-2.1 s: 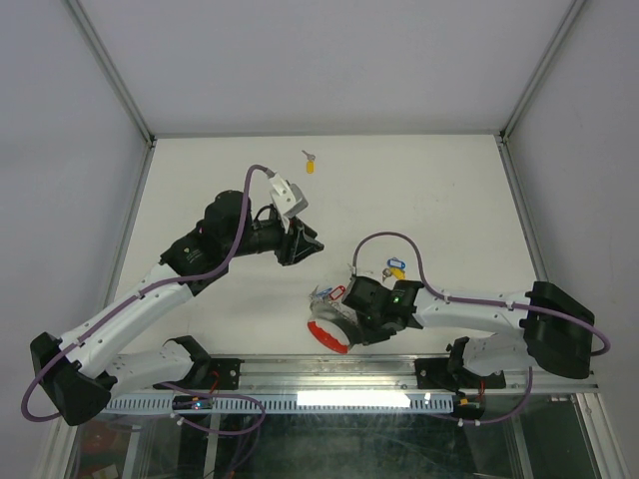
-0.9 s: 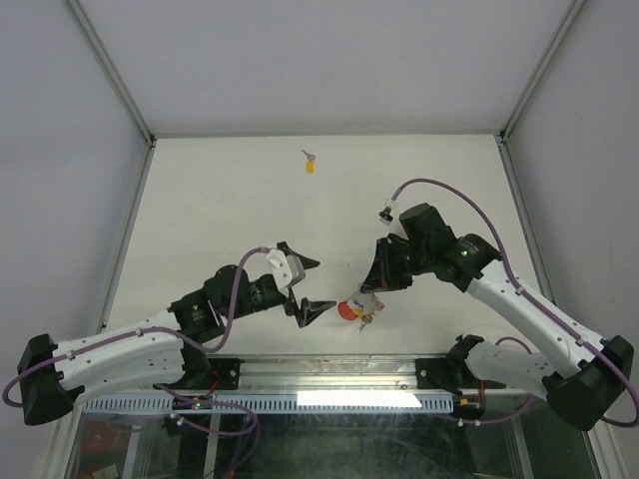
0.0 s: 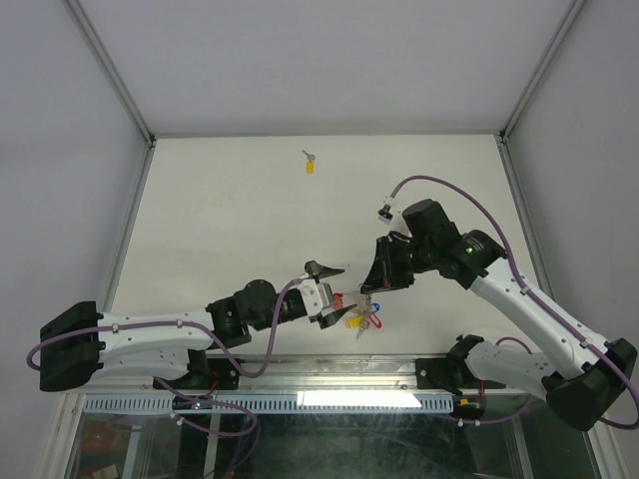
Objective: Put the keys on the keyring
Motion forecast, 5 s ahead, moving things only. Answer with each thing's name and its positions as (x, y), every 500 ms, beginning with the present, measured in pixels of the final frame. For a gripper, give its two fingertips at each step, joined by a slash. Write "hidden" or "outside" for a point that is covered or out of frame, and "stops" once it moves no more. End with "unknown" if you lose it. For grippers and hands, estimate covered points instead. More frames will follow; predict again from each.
robot's left gripper: (345, 272)/(357, 303) (351, 280)/(356, 298) (357, 283)/(360, 293) (360, 286)/(362, 294) (360, 291)/(360, 293) (359, 287)/(361, 294) (359, 285)/(361, 294) (359, 292)/(360, 293) (360, 291)/(360, 292) (359, 291)/(359, 293) (350, 285)/(351, 286)
robot's right gripper: (363, 290)/(363, 290) (360, 289)/(360, 289) (359, 290)/(359, 290) (359, 290)/(359, 290) (360, 291)/(360, 291) (360, 291)/(360, 291) (359, 291)/(359, 291) (360, 292)/(360, 292) (357, 291)/(364, 291) (365, 275)/(373, 273) (374, 265)/(382, 254)

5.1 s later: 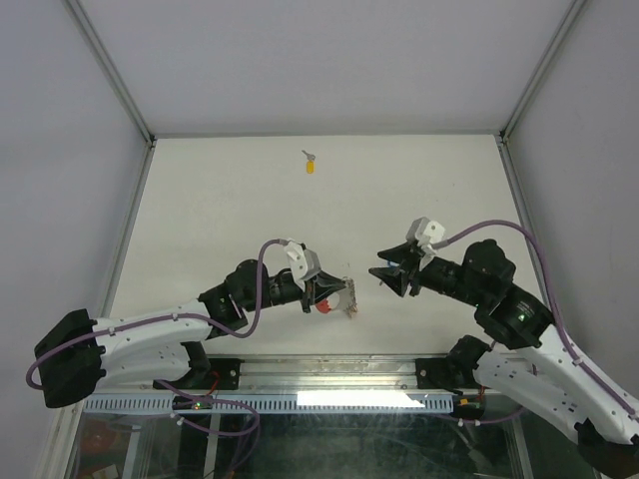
robot's right gripper: (369, 268)/(376, 255) (346, 293)/(348, 279) (347, 291)/(347, 282) (348, 288)/(349, 280) (350, 281)/(352, 273) (356, 271)/(358, 266) (353, 254)/(361, 251) (338, 270)/(344, 271) (335, 271)/(340, 272) stops

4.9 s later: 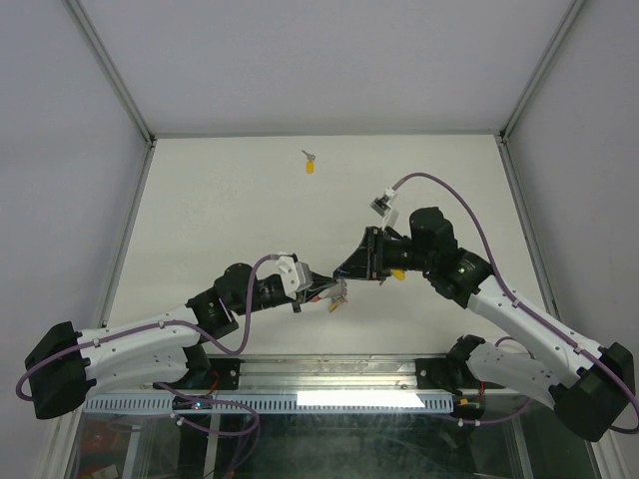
red-handled metal keyring holder with keys: (330, 292) (329, 294) (329, 294) (329, 294) (335, 282) (341, 276) (343, 272) (347, 286) (348, 287) (344, 276) (335, 267)
robot's left gripper: (336, 280)/(337, 282) (336, 281)/(337, 283) (336, 282)/(336, 283) (336, 276)/(338, 282) (334, 271)/(340, 287) (333, 267)/(339, 283) (325, 251)/(333, 269) (322, 254)/(327, 269) (323, 264)/(326, 280) (322, 258)/(324, 269) (321, 242)/(324, 251)
robot's right gripper: (334, 274)/(337, 274) (335, 277)/(337, 277) (337, 278)/(337, 278) (336, 273)/(336, 273) (339, 262)/(339, 262) (348, 253)/(348, 253) (350, 251)/(350, 251) (351, 262)/(351, 262) (348, 267)/(348, 267) (346, 249)/(346, 249) (338, 236)/(338, 236)

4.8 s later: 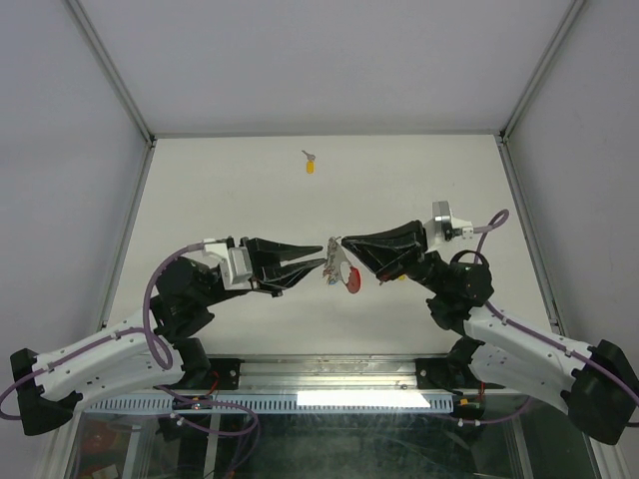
red-handled metal keyring holder with keys: (341, 265) (321, 271) (321, 256) (321, 269) (332, 247) (331, 219) stops
robot's left gripper: (323, 248)/(326, 257) (322, 239)/(325, 248) (308, 239)/(310, 243) (311, 242)/(314, 251) (299, 220)/(312, 246) (308, 207)/(329, 241) (318, 203)/(338, 227) (325, 212)/(329, 217) (324, 212)/(326, 214) (326, 214)/(327, 215) (328, 216)/(329, 218)
robot's right gripper: (343, 238)/(343, 238) (331, 233)/(331, 233) (325, 226)/(325, 226) (325, 239)/(325, 239) (340, 212)/(340, 212) (342, 188)/(342, 188) stops

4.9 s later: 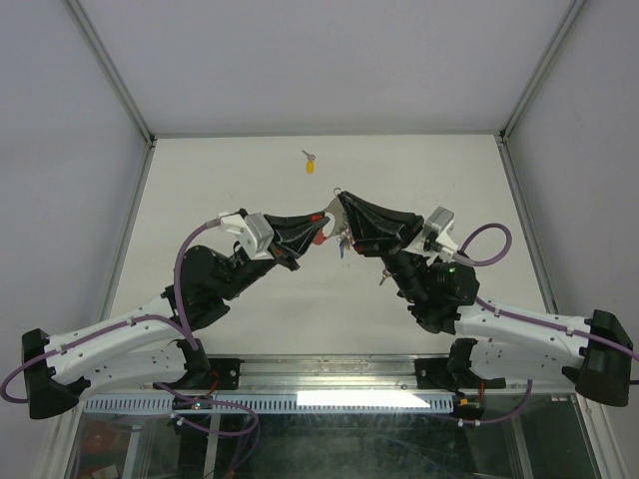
red-handled metal keyring holder with keys: (332, 221) (332, 221) (332, 230) (337, 243) (337, 256) (334, 271) (332, 283) (332, 290) (332, 297) stops
robot's left gripper: (327, 214)/(328, 216) (328, 217)/(330, 219) (334, 221)/(340, 233) (306, 219)/(314, 235) (327, 243)/(329, 251) (329, 250)/(331, 257) (330, 254)/(331, 256) (332, 262)/(333, 264) (333, 272)/(333, 273) (334, 277)/(334, 279) (332, 277)/(333, 279)
robot's right gripper: (342, 192)/(342, 192) (340, 192)/(340, 192) (342, 195)/(342, 195) (344, 211)/(344, 211) (336, 241)/(336, 241) (331, 250)/(331, 250) (331, 254)/(331, 254) (329, 262)/(329, 261) (328, 270)/(328, 270) (329, 278)/(329, 275) (330, 281)/(330, 278)

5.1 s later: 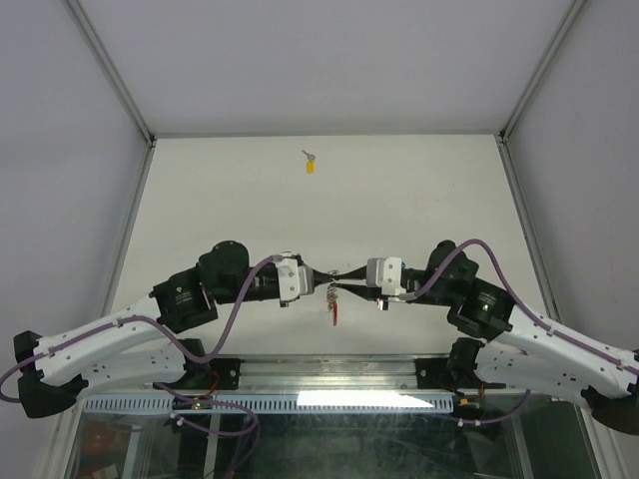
robot's left gripper: (332, 276)/(333, 278) (332, 277)/(332, 279) (330, 273)/(330, 281) (326, 269)/(327, 286) (330, 279)/(330, 296) (335, 285)/(335, 294) (336, 286)/(336, 292) stops

